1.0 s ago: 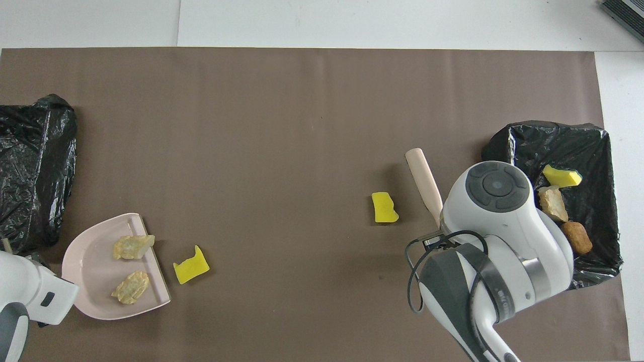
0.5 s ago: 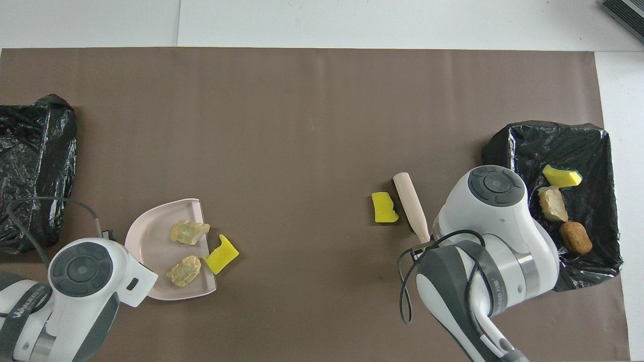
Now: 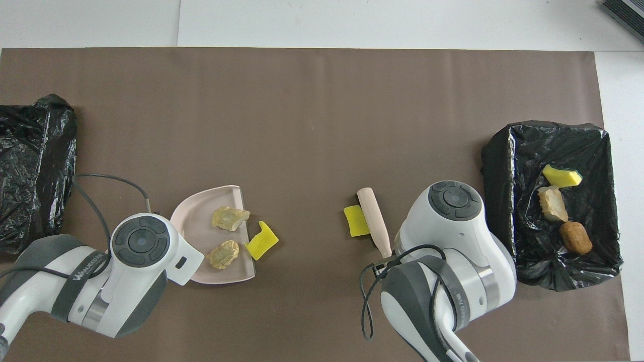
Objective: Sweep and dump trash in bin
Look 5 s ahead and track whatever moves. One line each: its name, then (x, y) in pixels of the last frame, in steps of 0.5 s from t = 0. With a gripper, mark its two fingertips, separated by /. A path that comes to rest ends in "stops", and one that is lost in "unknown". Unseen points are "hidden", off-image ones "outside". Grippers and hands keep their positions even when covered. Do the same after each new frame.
beige dustpan: (201, 238) (248, 241) (249, 240) (255, 239) (230, 230) (195, 218) (68, 195) (9, 187) hidden hidden hidden
beige hand brush: (384, 248) (340, 259) (309, 270) (292, 278) (319, 270) (354, 260) (322, 287) (318, 307) (316, 306) (317, 299) (318, 294)
yellow-green sponge piece: (262, 240) (293, 240) (273, 249) (263, 255) (238, 245) (206, 232) (75, 211) hidden (13, 185) (22, 185) hidden
yellow-green sponge piece: (356, 220) (312, 228) (284, 238) (262, 240) (230, 230) (193, 216) (52, 197) hidden (2, 201) (9, 197) hidden
tan crumpled scrap: (230, 217) (270, 220) (265, 220) (254, 220) (230, 209) (200, 195) (68, 173) hidden hidden (1, 169) hidden
tan crumpled scrap: (223, 254) (269, 259) (261, 262) (254, 262) (227, 255) (191, 244) (67, 229) hidden hidden (9, 231) (9, 231)
robot's left gripper: (183, 250)/(181, 237) (210, 261)/(206, 248) (211, 260)/(207, 248) (217, 256)/(214, 243) (216, 251)/(213, 239) (169, 235)/(167, 222) (19, 225)/(14, 210) outside outside outside outside
robot's right gripper: (388, 282)/(378, 284) (354, 291)/(343, 293) (323, 305)/(312, 306) (298, 316)/(287, 317) (320, 322)/(308, 325) (362, 306)/(349, 309) (333, 318)/(319, 317) (321, 349)/(309, 349) (323, 344)/(311, 344) (324, 334)/(313, 335) (325, 327)/(314, 327)

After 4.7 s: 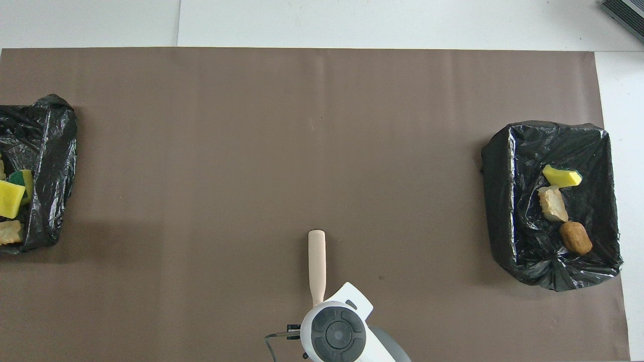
beige dustpan: hidden (10, 173) (88, 172) (202, 182) (285, 165) (310, 153) (320, 147) (320, 149) stops
robot's left gripper: outside outside (14, 186)/(12, 170) (177, 212)/(167, 201) (268, 196)/(254, 192) (316, 175)/(303, 175) (326, 172)/(313, 173) (326, 171)/(295, 171) (249, 176)/(203, 175) (142, 184)/(90, 182) (30, 198)/outside
robot's right gripper: (324, 330)/(313, 330) (326, 326)/(315, 327) (334, 326)/(308, 328) (341, 317)/(301, 319) (386, 290)/(340, 293) (449, 254)/(400, 254) (505, 220)/(454, 219) (586, 190)/(532, 189) (610, 188)/(557, 186) outside/(594, 200) outside/(588, 201)

